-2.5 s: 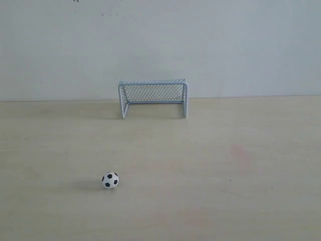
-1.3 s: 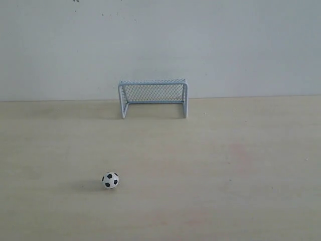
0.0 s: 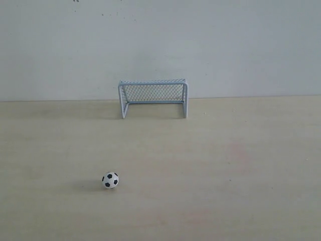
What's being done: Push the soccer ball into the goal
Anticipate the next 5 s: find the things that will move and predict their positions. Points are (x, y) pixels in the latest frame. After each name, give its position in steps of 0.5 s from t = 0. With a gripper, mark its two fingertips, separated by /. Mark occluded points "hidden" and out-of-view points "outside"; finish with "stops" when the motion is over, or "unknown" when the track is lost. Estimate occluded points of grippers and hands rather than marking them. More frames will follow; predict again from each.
robot's left gripper: outside outside (35, 174)/(36, 176) (58, 96)/(59, 98) (45, 188)/(45, 190) (53, 201)/(52, 203) (54, 184)/(54, 186) (70, 162)/(70, 164) (74, 160)/(74, 162) (66, 193)/(64, 195) (86, 188)/(84, 190)

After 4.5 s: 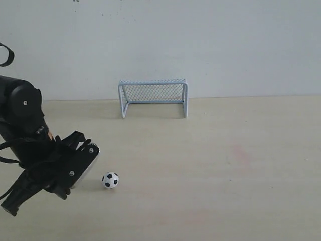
black and white soccer ball: (110, 180) (110, 180) (110, 180) (110, 180) (110, 180) (110, 180) (124, 146) (141, 102) (133, 110) (131, 119) (125, 131)
robot's left gripper: (66, 193)/(64, 195) (86, 188)/(84, 190) (94, 189)/(92, 191) (96, 194)/(94, 196) (98, 190)/(97, 192) (94, 196)/(93, 197) (136, 128)/(136, 130) (42, 107)/(43, 109) outside outside outside

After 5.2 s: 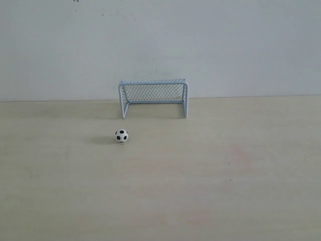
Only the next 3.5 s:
black and white soccer ball: (121, 136) (113, 149) (100, 164) (77, 183) (40, 209) (0, 236) hidden hidden

